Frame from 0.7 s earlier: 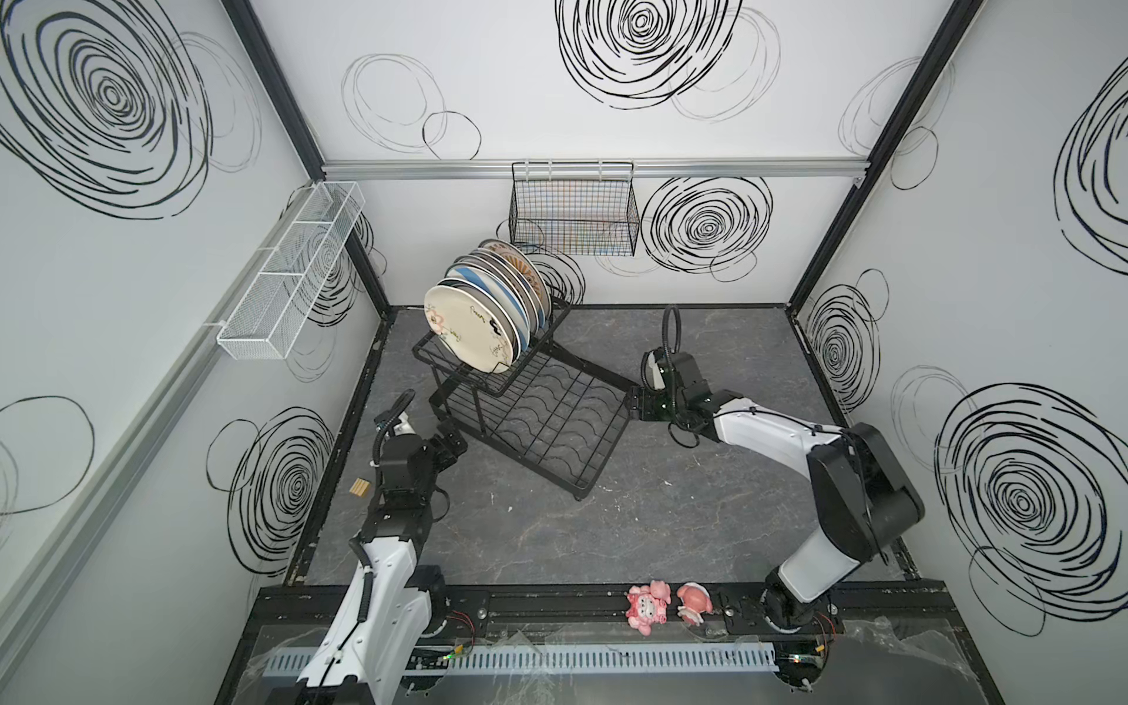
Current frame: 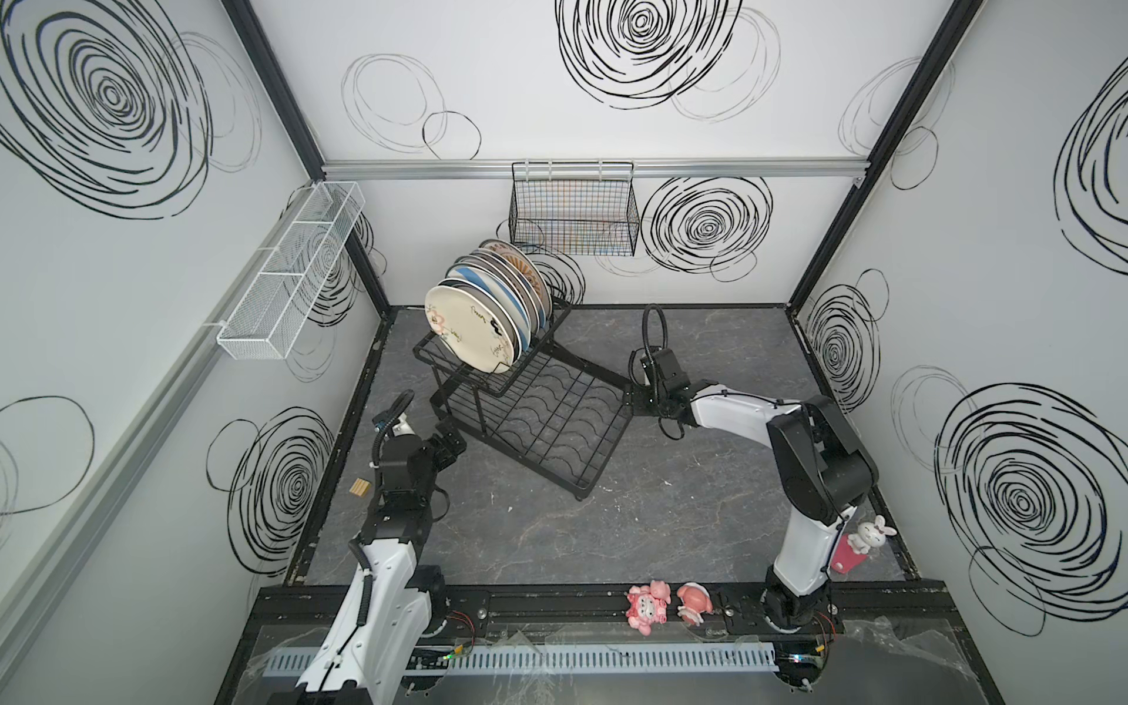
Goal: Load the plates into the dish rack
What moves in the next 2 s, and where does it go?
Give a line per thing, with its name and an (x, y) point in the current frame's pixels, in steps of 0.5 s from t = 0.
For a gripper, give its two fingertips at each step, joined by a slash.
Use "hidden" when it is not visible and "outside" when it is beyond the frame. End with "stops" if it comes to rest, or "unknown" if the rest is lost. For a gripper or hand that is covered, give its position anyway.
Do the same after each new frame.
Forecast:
black wire dish rack with plates: (520, 377) (570, 381) (604, 382) stops
robot's left gripper: (417, 444)/(452, 422) (412, 437)/(449, 416) (414, 414)/(455, 402) (442, 406)/(482, 405) (444, 402)/(484, 403)
robot's right gripper: (626, 398)/(657, 399) (680, 391)/(711, 397) (731, 380)/(768, 391) (735, 401)/(777, 409) (739, 401)/(783, 409)

